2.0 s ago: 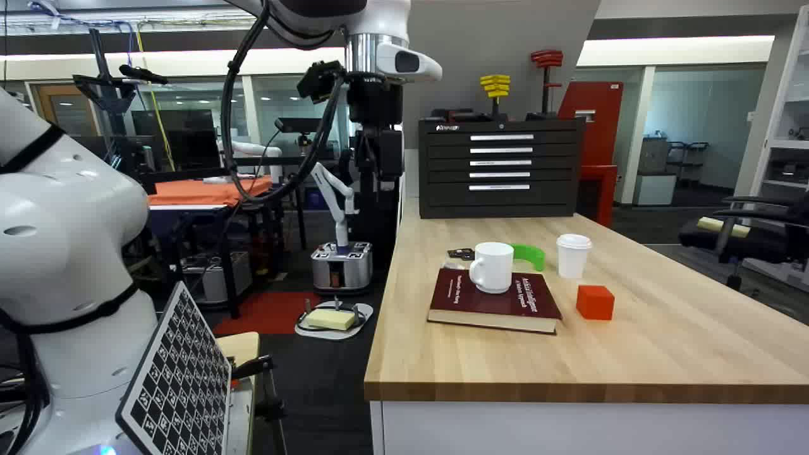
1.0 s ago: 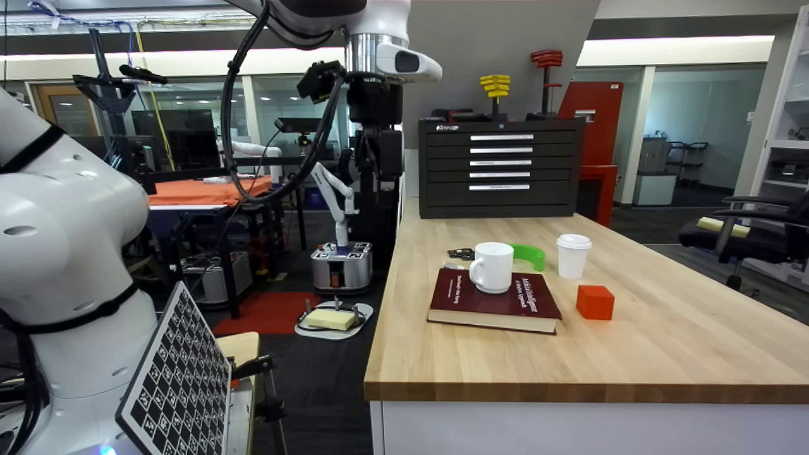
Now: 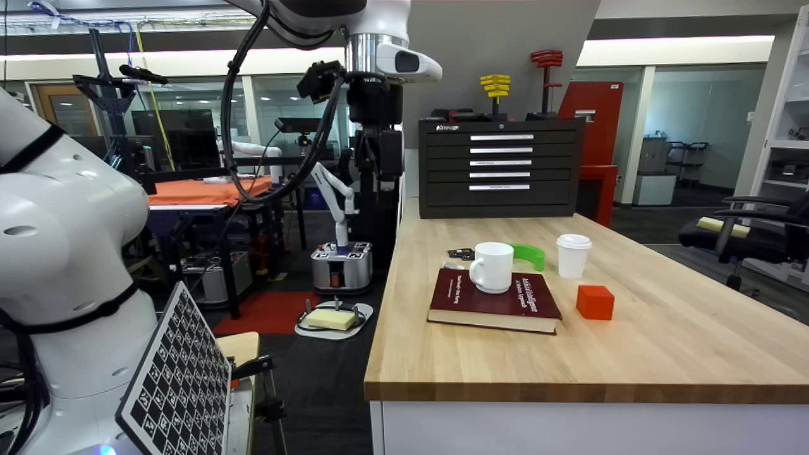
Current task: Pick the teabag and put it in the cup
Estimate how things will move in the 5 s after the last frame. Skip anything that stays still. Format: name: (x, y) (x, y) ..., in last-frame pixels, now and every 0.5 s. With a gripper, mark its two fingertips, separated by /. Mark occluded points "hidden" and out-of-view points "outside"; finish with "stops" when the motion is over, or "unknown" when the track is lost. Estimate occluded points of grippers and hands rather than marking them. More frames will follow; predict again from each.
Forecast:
gripper: (385, 206)/(368, 197) (392, 215)/(373, 204) (393, 222)/(373, 211) (411, 243)/(387, 232) (427, 262)/(401, 253) (439, 257)/(413, 250) (426, 270)/(400, 263) (438, 268)/(413, 261) (452, 267)/(427, 260) (461, 274)/(436, 267) (469, 265)/(443, 258)

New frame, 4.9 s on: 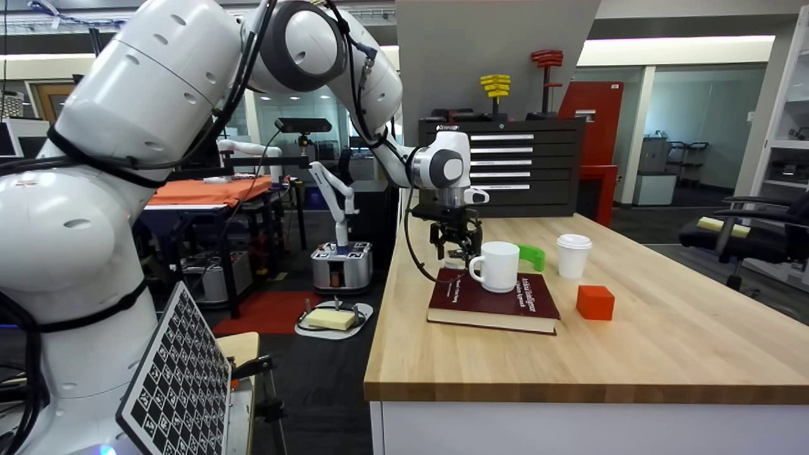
teabag: (453, 265) (452, 265) (452, 265) (450, 265) (447, 264) (445, 263) (445, 263) (445, 263) (445, 263) (449, 258) (460, 243)
gripper: (468, 266)/(443, 259) (466, 272)/(440, 265) (462, 275)/(436, 268) (459, 272)/(433, 265) (451, 269)/(426, 263) (446, 269)/(430, 265) (457, 269)/(431, 263) (455, 269)/(429, 263) (456, 269)/(431, 262) (455, 267)/(441, 263) (453, 265)/(450, 264)

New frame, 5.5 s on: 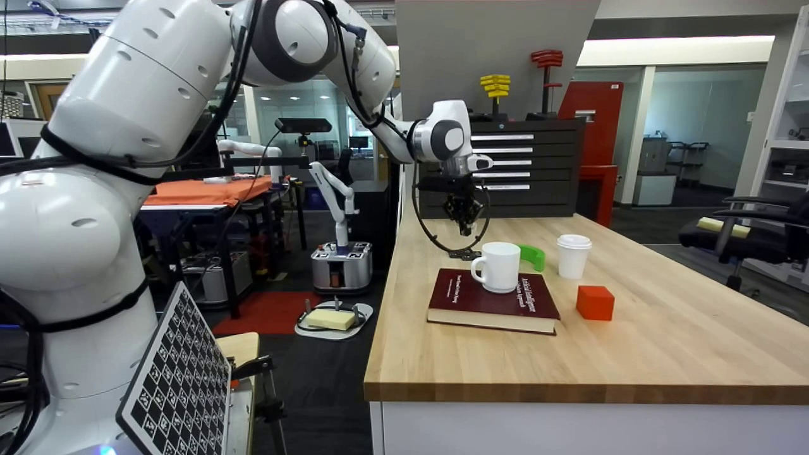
teabag: (473, 227) (517, 168) (523, 186) (526, 210) (526, 228) (519, 231) (512, 233) (507, 235) hidden hidden hidden
gripper: (469, 233)/(466, 233) (513, 174)/(510, 175) (541, 196)/(537, 196) (535, 230)/(532, 230) (517, 238)/(514, 237) (506, 242)/(503, 242) (501, 243)/(498, 243) (502, 242)/(498, 241) (510, 241)/(492, 238) stops

